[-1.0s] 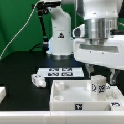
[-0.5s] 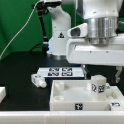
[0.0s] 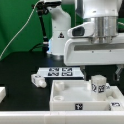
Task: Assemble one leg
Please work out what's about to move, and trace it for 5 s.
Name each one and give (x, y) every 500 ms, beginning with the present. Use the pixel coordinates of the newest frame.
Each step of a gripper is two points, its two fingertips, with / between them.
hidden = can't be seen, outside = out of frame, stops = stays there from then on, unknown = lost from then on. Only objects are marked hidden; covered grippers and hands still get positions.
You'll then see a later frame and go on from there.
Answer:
robot gripper: (86, 81)/(116, 80) (87, 82)/(113, 79) (92, 81)/(108, 80) (92, 80)/(107, 81) (93, 79)/(105, 83) (91, 79)/(107, 83) (89, 81)/(110, 82) (86, 82)/(114, 81) (87, 82)/(112, 81) (90, 82)/(110, 81) (92, 82)/(107, 81)

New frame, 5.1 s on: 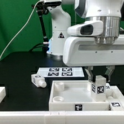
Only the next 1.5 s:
white table leg with tags: (99, 89) (95, 89) (92, 88) (90, 88)
white square tabletop: (78, 95) (76, 94) (74, 93) (72, 92)
robot gripper: (92, 82)/(107, 81) (89, 80)/(103, 82) (85, 78)/(99, 83) (82, 77)/(96, 83)

